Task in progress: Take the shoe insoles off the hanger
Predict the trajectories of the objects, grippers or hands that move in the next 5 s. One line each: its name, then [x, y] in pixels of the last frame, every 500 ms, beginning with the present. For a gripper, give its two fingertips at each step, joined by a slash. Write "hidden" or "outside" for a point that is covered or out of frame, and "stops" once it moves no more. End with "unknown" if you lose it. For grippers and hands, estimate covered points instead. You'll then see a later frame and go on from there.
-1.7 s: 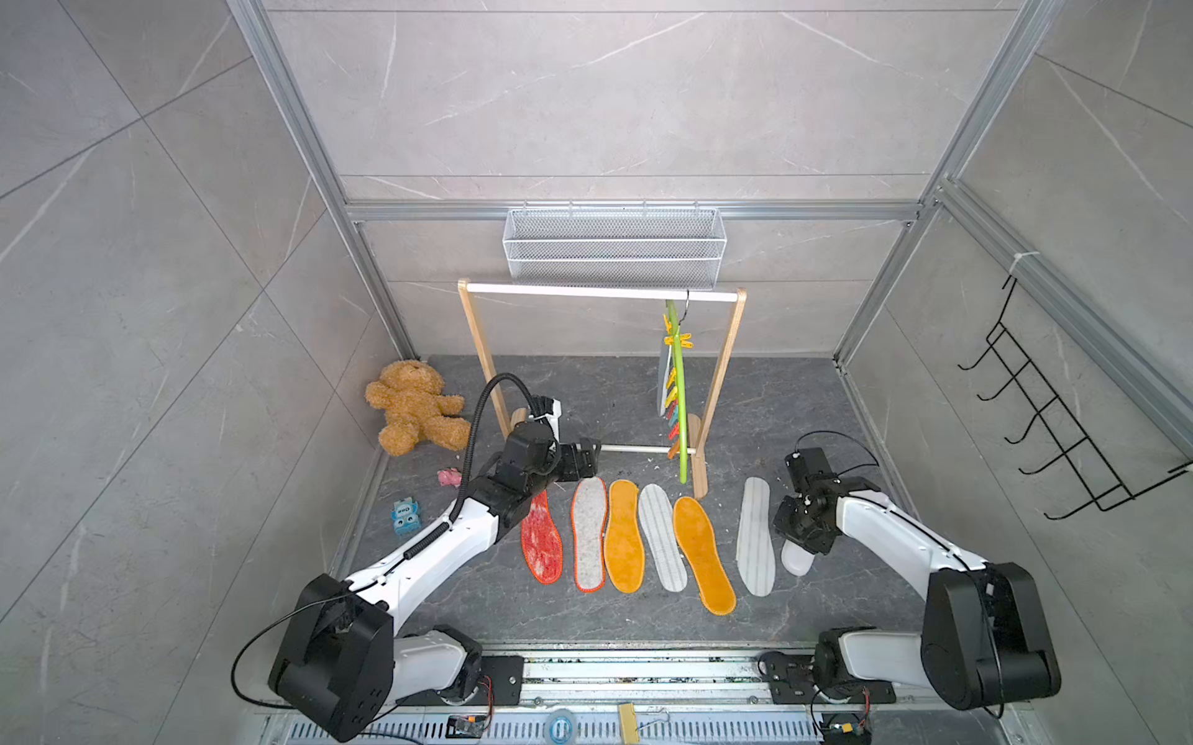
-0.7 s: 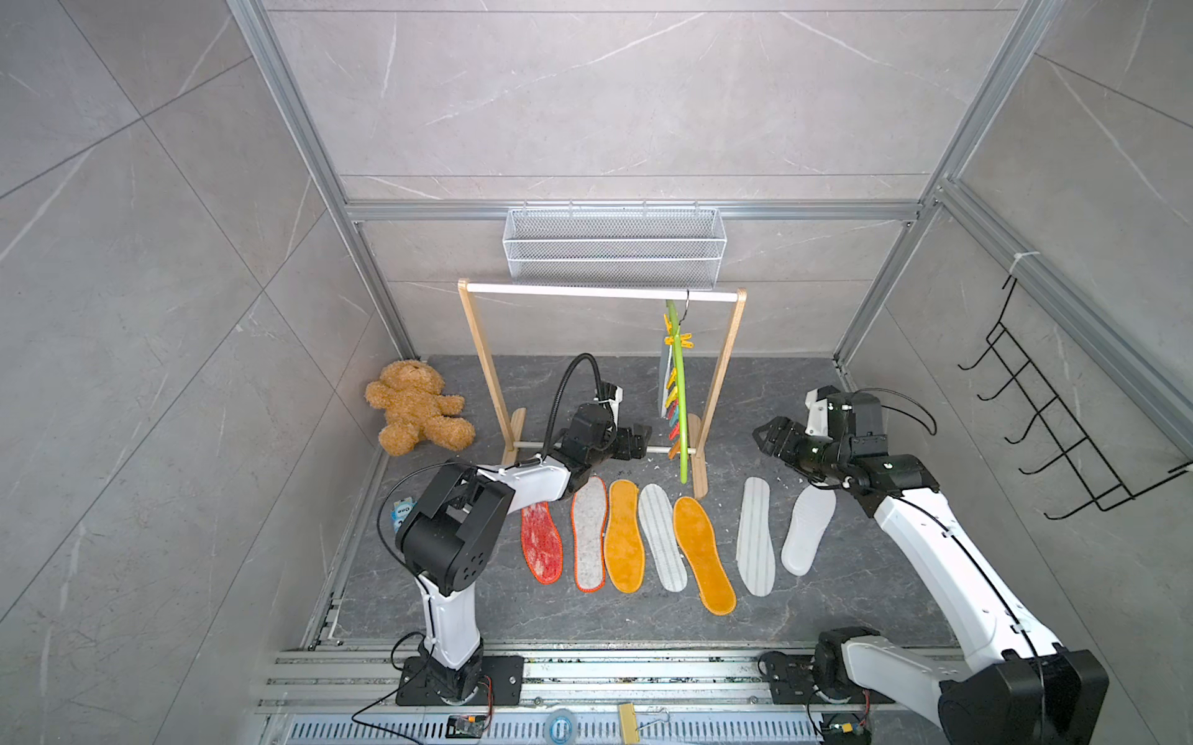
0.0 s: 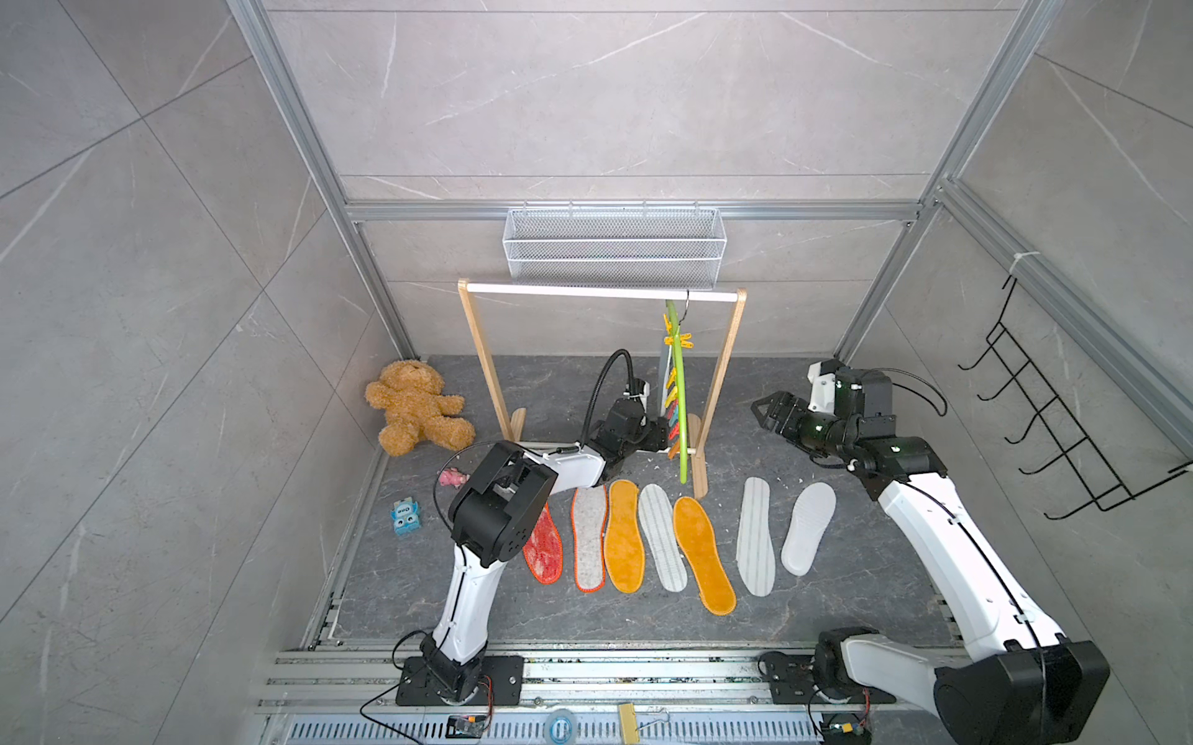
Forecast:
blue-grey insole: [665, 378] [665, 378] [665, 378] [665, 378] [665, 378] [659, 378] [651, 376] [645, 374] [640, 367] [634, 358] [629, 348]
robot's left gripper: [641, 419]/[670, 423] [644, 418]/[668, 417] [652, 414]/[672, 412] [651, 416]/[669, 413] [656, 414]/[669, 413] [661, 413]/[662, 413] [648, 412]/[649, 412] [645, 417]/[646, 417] [636, 421]/[637, 421] [621, 419]/[622, 419] [606, 407]/[607, 407]
robot's right gripper: [753, 405]/[783, 423] [754, 404]/[784, 422] [756, 400]/[786, 419] [758, 397]/[786, 416] [756, 397]/[783, 417] [753, 395]/[778, 416] [747, 391]/[769, 415] [749, 385]/[769, 409] [743, 354]/[761, 378] [739, 343]/[755, 369] [735, 340]/[749, 368]

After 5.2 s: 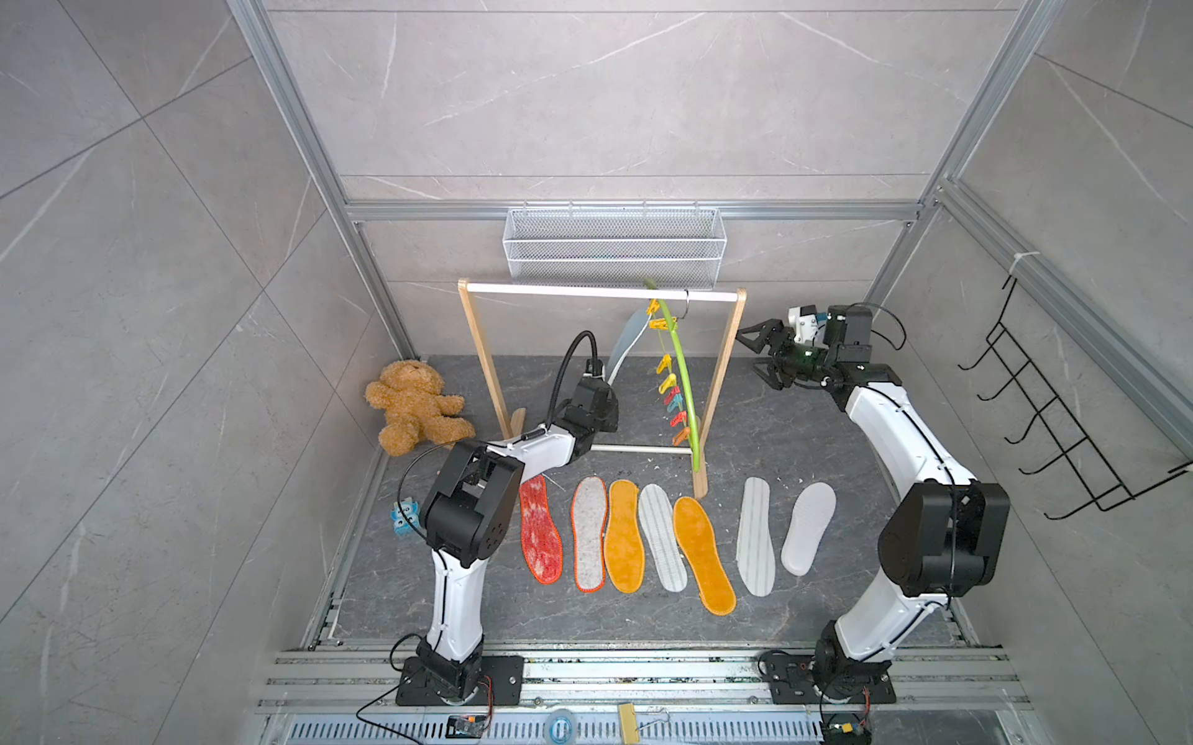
blue-grey insole: [626, 345] [633, 339] [677, 367] [697, 378] [675, 378] [662, 380] [655, 376] [652, 373] stops
robot's left gripper: [602, 404]/[603, 404] [595, 396]/[596, 396] [600, 375]/[601, 375] [599, 390]/[615, 390] [625, 407]/[646, 410] [647, 416]/[672, 422] [635, 409]/[662, 412] [634, 396]/[659, 397] [633, 391]/[658, 392] [642, 394]/[664, 395] [649, 396]/[654, 396]
robot's right gripper: [735, 334]/[748, 361] [732, 320]/[742, 348] [718, 295]/[727, 322] [717, 301]/[728, 328] [714, 320]/[727, 347] [717, 322]/[730, 349] [720, 328]/[733, 355] stops

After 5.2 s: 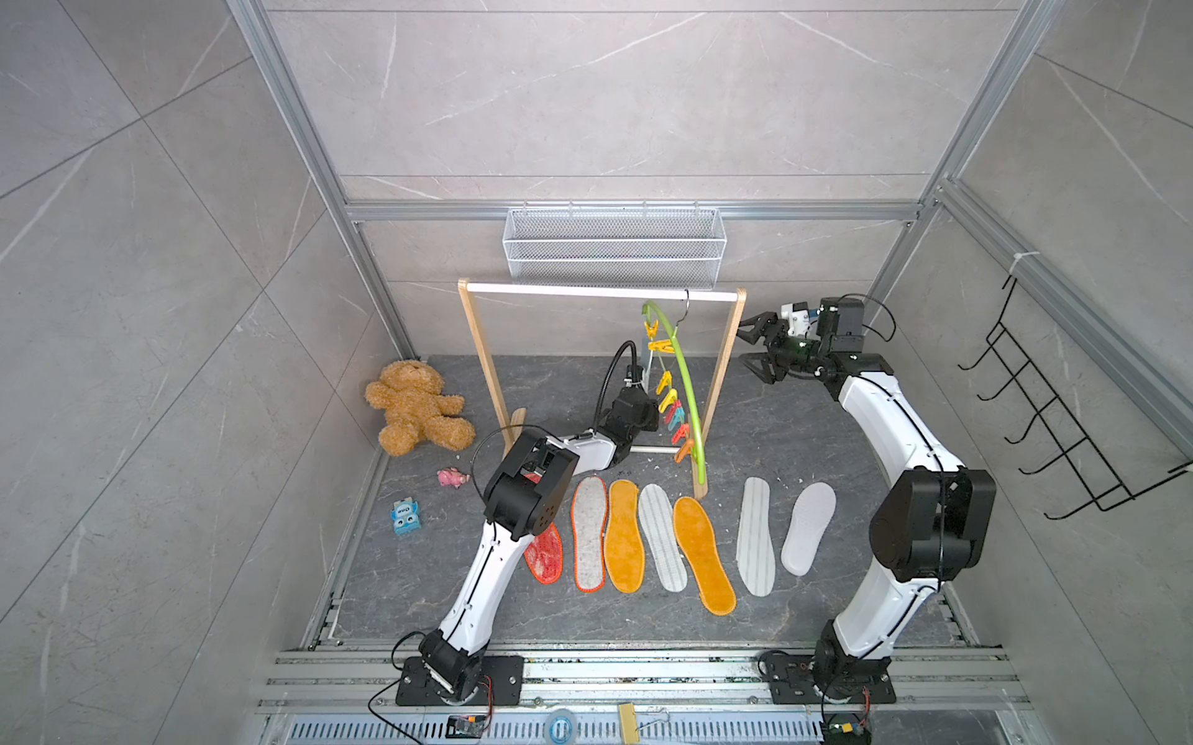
blue-grey insole: [647, 365] [638, 354] [636, 351] [634, 343] [634, 328] stops
robot's left gripper: [646, 399]/[648, 399] [640, 388]/[641, 388] [626, 401]/[627, 401] [617, 393]/[618, 393] [617, 373]/[618, 373] [624, 373]/[625, 373] stops
robot's right gripper: [729, 328]/[740, 357] [730, 326]/[739, 355] [731, 320]/[740, 350] [732, 318]/[739, 343] [723, 314]/[730, 342] [702, 312]/[708, 341] [701, 312]/[705, 337] [696, 307]/[700, 332] stops

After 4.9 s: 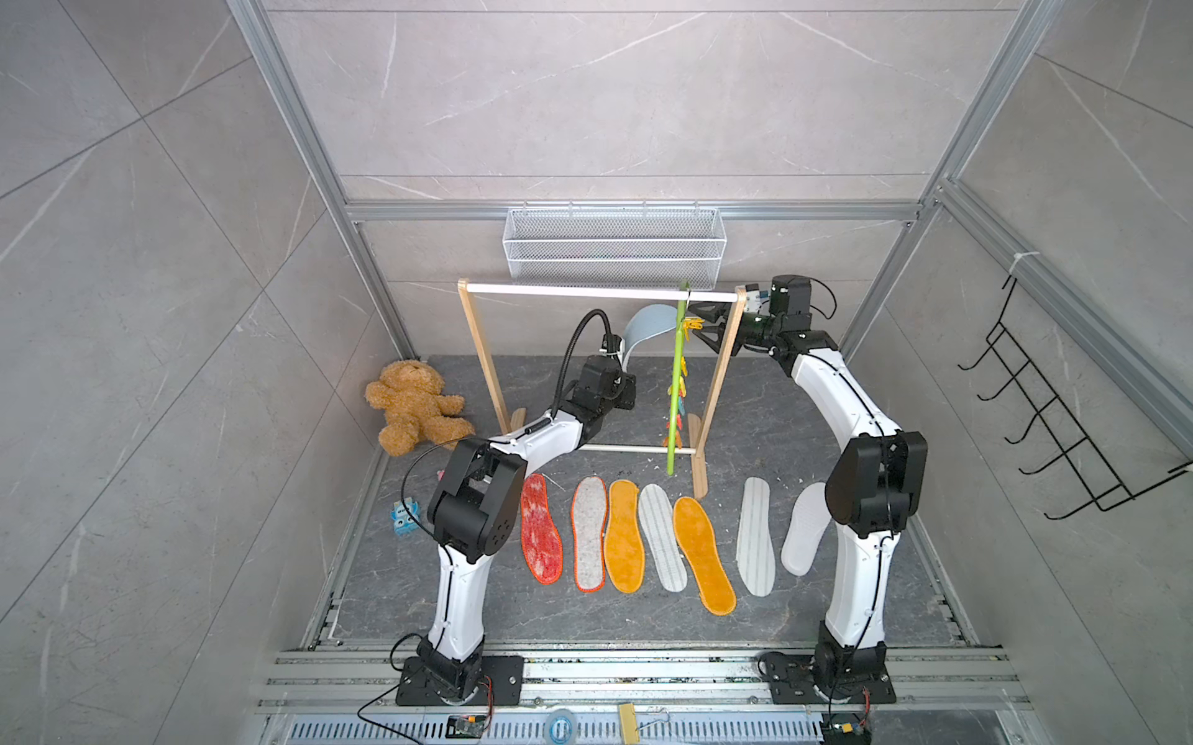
blue-grey insole: [643, 328] [641, 328] [641, 330] [641, 330] [641, 331] [641, 333] [615, 350] [611, 350] [608, 350] [603, 361] [598, 366]
robot's left gripper: [626, 377]/[627, 377] [626, 377]/[627, 377] [626, 380]/[627, 380] [626, 380]/[627, 380] [626, 380]/[627, 380] [625, 382]/[627, 382] [617, 400]/[618, 400] [614, 400]/[615, 400] [613, 401]/[614, 401] [608, 412]/[609, 412] [605, 413]/[606, 413]
robot's right gripper: [689, 308]/[694, 330] [691, 310]/[694, 324] [690, 307]/[695, 326] [689, 308]/[693, 326] [689, 308]/[692, 322] [690, 309]/[692, 318] [684, 307]/[685, 314] [666, 299]/[669, 309] [661, 307]/[673, 339] [697, 323]/[717, 353] [730, 353]/[764, 374]

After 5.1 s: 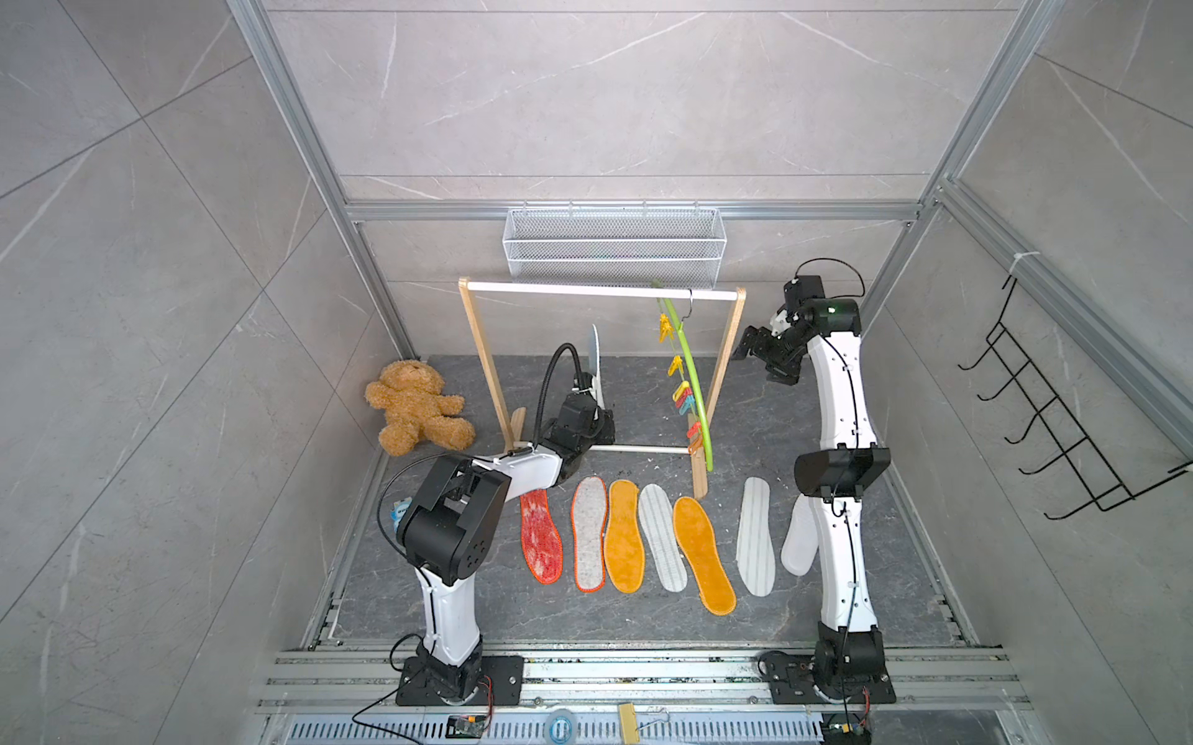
blue-grey insole: [596, 367] [598, 367] [600, 367] [600, 367] [599, 372] [610, 392] [636, 427] [648, 434] [656, 428] [696, 373] [782, 308]
robot's left gripper: [604, 415]/[605, 415] [606, 414]/[607, 414] [609, 413]/[610, 413] [609, 412]/[610, 412] [610, 415]/[611, 415] [612, 441]/[613, 441] [619, 487]/[620, 487] [606, 463]/[607, 464] [605, 450]/[607, 453] [547, 411]/[602, 444] [549, 435]/[605, 462]
robot's right gripper: [733, 358]/[768, 377] [746, 362]/[784, 379] [772, 330]/[814, 348] [808, 332]/[856, 354] [834, 419]/[886, 445] [774, 434]/[804, 456] [718, 416]/[739, 427] [701, 418]/[721, 426] [700, 431]/[701, 431] [725, 387]/[726, 387] [841, 319]/[844, 319]

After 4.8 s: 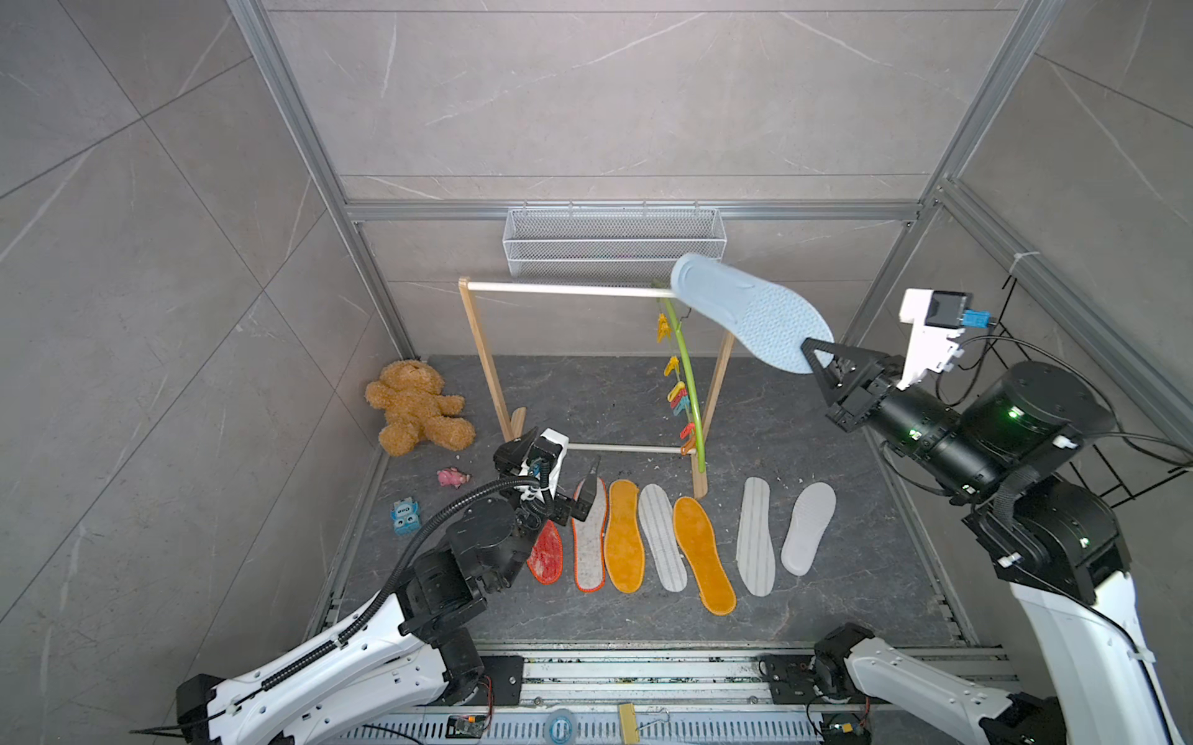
blue-grey insole: [753, 313] [834, 305] [811, 402] [793, 434] [781, 435] [774, 441] stops
robot's left gripper: [542, 430]/[599, 457] [557, 443]/[611, 466] [561, 457]/[614, 476] [558, 461]/[610, 478] [554, 462]/[605, 477] [541, 461]/[593, 473] [533, 441]/[586, 459] [457, 475]/[506, 469] [416, 490]/[463, 473] [434, 477]/[479, 466] [439, 478]/[484, 469]
robot's right gripper: [800, 342]/[802, 342] [846, 328]/[849, 329] [810, 423]/[812, 425] [806, 444]/[807, 446] [794, 449]/[800, 464] [788, 454]/[804, 483] [828, 431]/[853, 464] [833, 432]/[866, 464] [795, 448]/[841, 467] [769, 460]/[814, 469] [763, 453]/[809, 459]

